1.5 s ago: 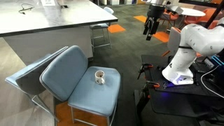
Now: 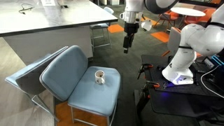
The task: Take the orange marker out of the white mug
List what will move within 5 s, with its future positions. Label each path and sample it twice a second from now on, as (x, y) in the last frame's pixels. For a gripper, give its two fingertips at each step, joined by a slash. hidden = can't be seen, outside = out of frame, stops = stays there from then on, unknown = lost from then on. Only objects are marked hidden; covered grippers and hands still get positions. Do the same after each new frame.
gripper: (129, 47)/(126, 53) (110, 57)/(103, 62) (103, 62)/(95, 66) (105, 66)/(97, 70) (102, 69)/(96, 72) (102, 71)/(97, 73) (103, 74)/(98, 76) (102, 75)/(98, 77) (102, 76)/(99, 77) (101, 76)/(99, 76) (100, 73)/(97, 73)

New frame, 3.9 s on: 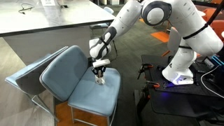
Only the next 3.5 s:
orange marker: (100, 77) (100, 76) (99, 75) (98, 74) (95, 81) (93, 87) (91, 93) (89, 98)
gripper: (102, 76)/(98, 77) (101, 76)/(99, 77) (99, 73)/(97, 74) (99, 73)/(97, 74) (96, 79)/(93, 80) (89, 82)/(86, 84) (89, 80)/(80, 84) (87, 75)/(76, 79)

